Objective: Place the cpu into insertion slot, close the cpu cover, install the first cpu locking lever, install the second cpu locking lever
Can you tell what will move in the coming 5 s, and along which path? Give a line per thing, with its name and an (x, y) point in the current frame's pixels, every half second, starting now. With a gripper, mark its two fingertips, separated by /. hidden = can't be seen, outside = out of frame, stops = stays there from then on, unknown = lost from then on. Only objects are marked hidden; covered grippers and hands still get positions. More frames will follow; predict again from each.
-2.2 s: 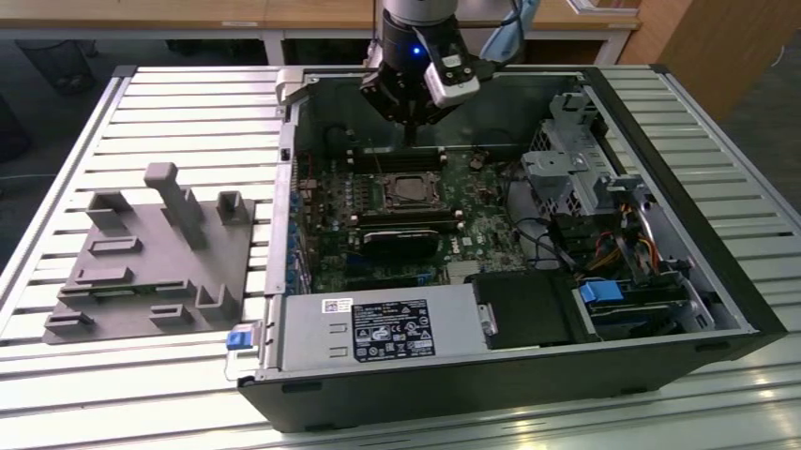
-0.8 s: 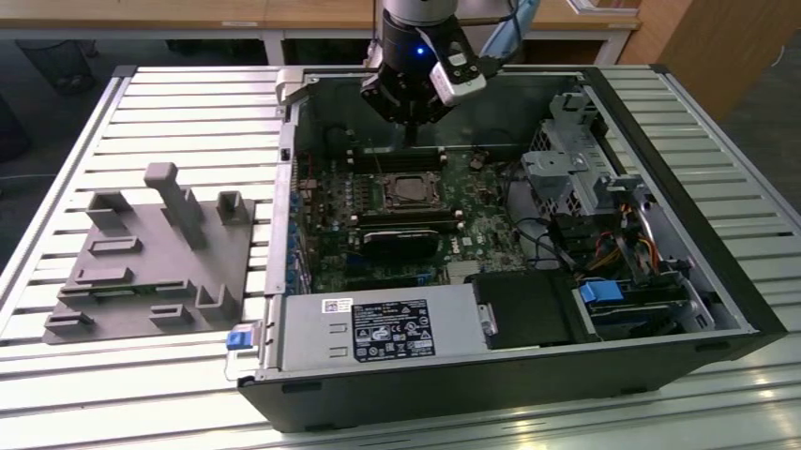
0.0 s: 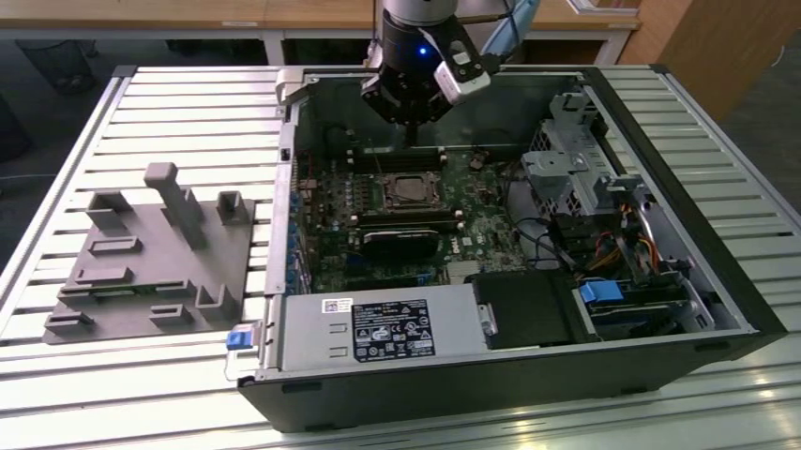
gripper: (416, 167)/(415, 167) (416, 167)/(415, 167) (416, 167)/(415, 167) (414, 167)/(414, 167) (412, 168)/(412, 168) (411, 169)/(410, 169) (407, 169)/(407, 170) (402, 170)/(401, 170) (402, 170)/(401, 170) (399, 171)/(399, 171) (393, 172)/(392, 172)

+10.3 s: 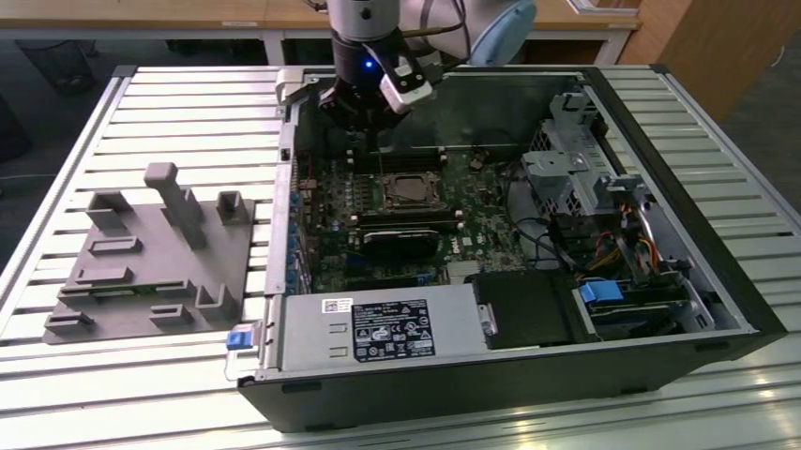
metal cpu locking lever: (380, 161) (383, 160) (391, 162) (403, 165) stops
gripper: (378, 174)/(378, 174) (381, 174)/(381, 174) (392, 174)/(391, 174) (400, 174)/(399, 174) (402, 175)/(401, 175) (404, 177)/(404, 177) (407, 180)/(406, 180) (408, 182)/(408, 182) stops

